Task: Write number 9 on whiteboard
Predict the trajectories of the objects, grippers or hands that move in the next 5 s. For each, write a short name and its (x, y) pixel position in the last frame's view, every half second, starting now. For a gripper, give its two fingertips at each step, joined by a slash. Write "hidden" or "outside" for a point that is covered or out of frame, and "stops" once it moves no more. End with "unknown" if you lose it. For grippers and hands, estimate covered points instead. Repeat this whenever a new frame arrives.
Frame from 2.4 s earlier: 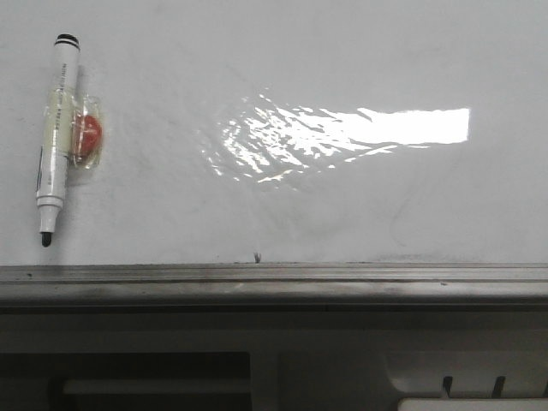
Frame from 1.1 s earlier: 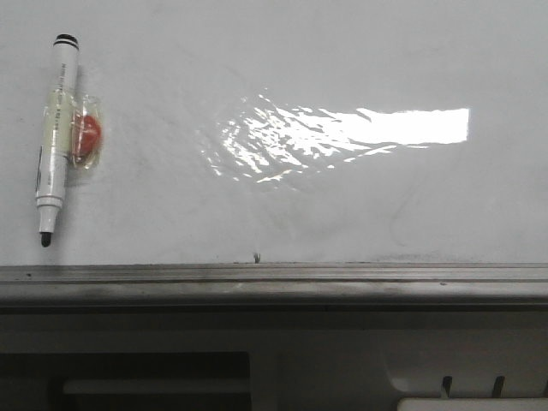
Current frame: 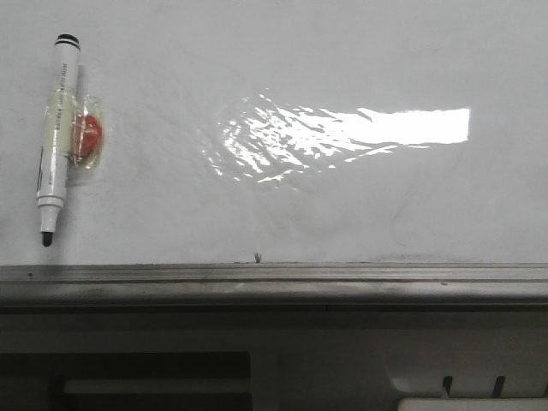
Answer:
white marker with taped red magnet: (62, 138) (71, 136) (80, 134) (118, 117) (167, 95) (164, 99) (184, 91) (218, 75) (269, 35) (266, 52) (302, 100)
left gripper: outside outside (89, 183)/(58, 171) (115, 185)/(82, 161) (151, 187)/(116, 146) (150, 190)/(114, 148) (114, 143)/(81, 103) (54, 63)/(28, 26) outside outside outside
right gripper: outside outside outside outside (211, 5)/(335, 23) (167, 33)/(260, 41) (173, 38)/(247, 42) (213, 27)/(275, 33) (273, 4)/(322, 5) (265, 10)/(308, 14) (299, 59)/(344, 60)

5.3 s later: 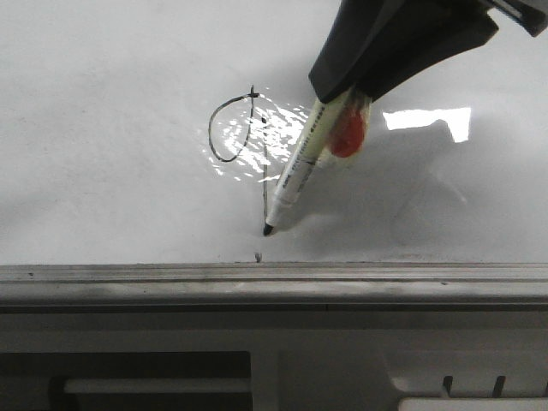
white marker with taped red magnet: (324, 128) (247, 108) (201, 98) (156, 106) (94, 122) (105, 150) (101, 160) (100, 166) stops
left gripper: outside outside (191, 170)/(151, 129) (158, 167)/(103, 123) (109, 162)/(32, 93) (122, 185)/(56, 107) (127, 192)/(56, 112) (98, 153)/(37, 123) (43, 100)/(14, 144) outside outside
right gripper: (319, 88)/(365, 87) (240, 57)/(298, 61) (193, 39)/(260, 47) (168, 30)/(266, 57) (135, 16)/(274, 71) (140, 26)/(277, 78) (144, 32)/(277, 80) (151, 36)/(277, 80) outside outside outside

